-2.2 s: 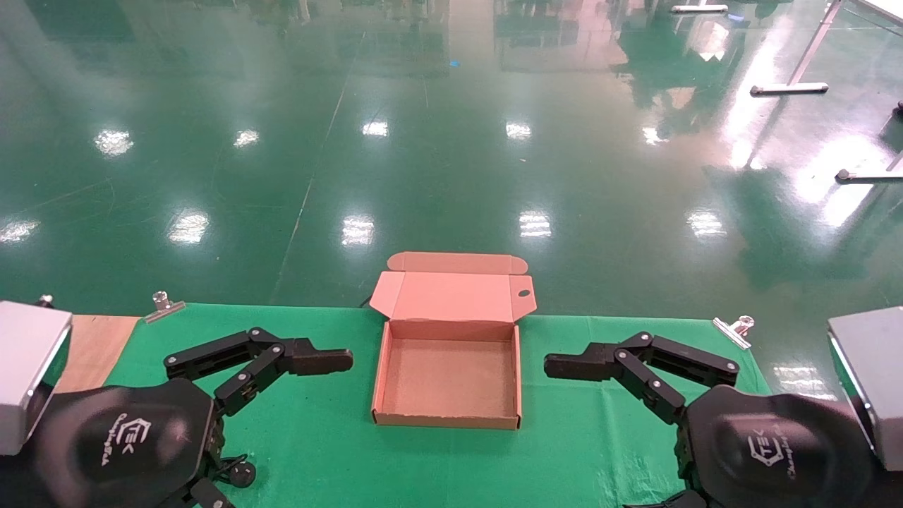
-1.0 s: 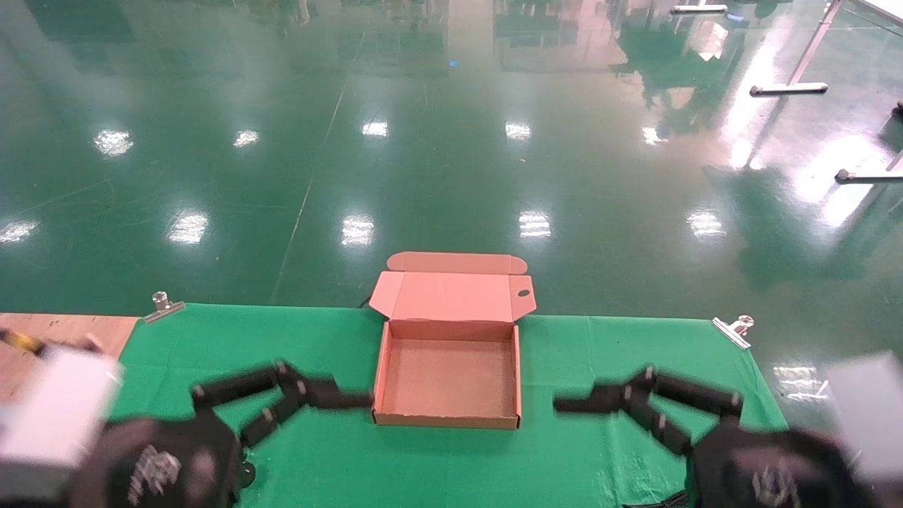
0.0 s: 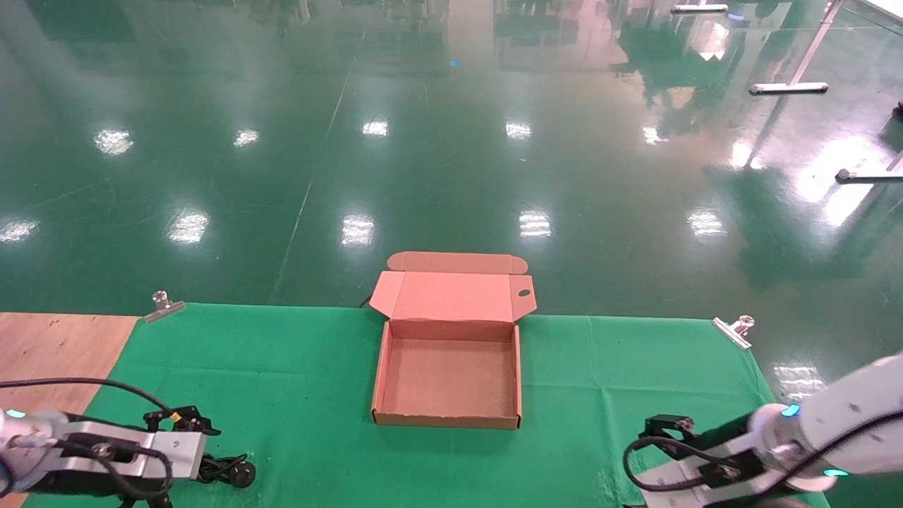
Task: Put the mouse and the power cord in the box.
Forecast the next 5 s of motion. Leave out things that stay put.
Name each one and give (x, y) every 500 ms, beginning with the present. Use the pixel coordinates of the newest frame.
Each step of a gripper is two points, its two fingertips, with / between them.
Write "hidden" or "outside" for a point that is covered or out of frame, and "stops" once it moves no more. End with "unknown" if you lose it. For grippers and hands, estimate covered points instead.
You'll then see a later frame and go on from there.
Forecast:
black bundled power cord: (192, 468) (192, 468) (192, 468) (193, 467) (195, 463) (203, 452) (258, 368) (323, 277) (376, 237) (433, 299) (450, 350)
black wired mouse: (756, 505) (756, 505) (756, 505) (756, 505) (755, 505) (731, 491) (606, 380) (519, 289) (516, 264) (560, 291) (559, 315)
robot's left gripper: (201, 506)/(220, 442) (188, 496)/(208, 437) (182, 475)/(197, 419) (182, 486)/(195, 436) (188, 480)/(196, 451) (193, 467)/(199, 450) (253, 383)/(259, 367) (319, 248)/(323, 231) (392, 242)/(393, 226) (433, 306)/(431, 292) (447, 358)/(448, 344)
robot's right gripper: outside/(643, 471) outside/(643, 480) outside/(641, 484) outside/(645, 494) outside/(652, 502) (651, 490)/(648, 483) (594, 363)/(592, 359) (518, 236)/(517, 232) (523, 223)/(522, 219) (550, 252)/(549, 248) (559, 276)/(558, 272)

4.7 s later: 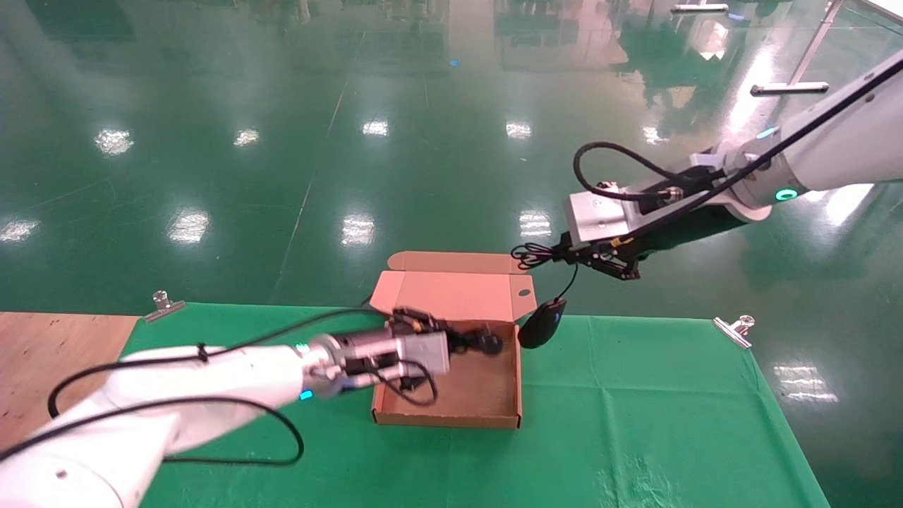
black bundled power cord: (446, 340) (453, 357) stops
black wired mouse: (543, 306) (570, 320) (555, 316) (468, 333) (432, 333) (443, 373) (441, 388) stops
robot's left gripper: (441, 336)/(440, 322) (449, 360)/(450, 345) (435, 349)/(434, 324) (375, 348)/(367, 299) (295, 337)/(277, 279) (282, 338)/(262, 280) (281, 337)/(261, 279) (285, 336)/(265, 278) (303, 333)/(282, 272) (318, 345)/(298, 275) (328, 390)/(316, 302)
robot's right gripper: (556, 265)/(555, 261) (556, 280)/(555, 276) (533, 284)/(532, 280) (474, 294)/(473, 290) (415, 301)/(414, 297) (442, 354)/(441, 350) (458, 376)/(457, 371) (458, 385)/(454, 366) (440, 435)/(442, 390) (431, 456)/(445, 391) (459, 459)/(477, 380)

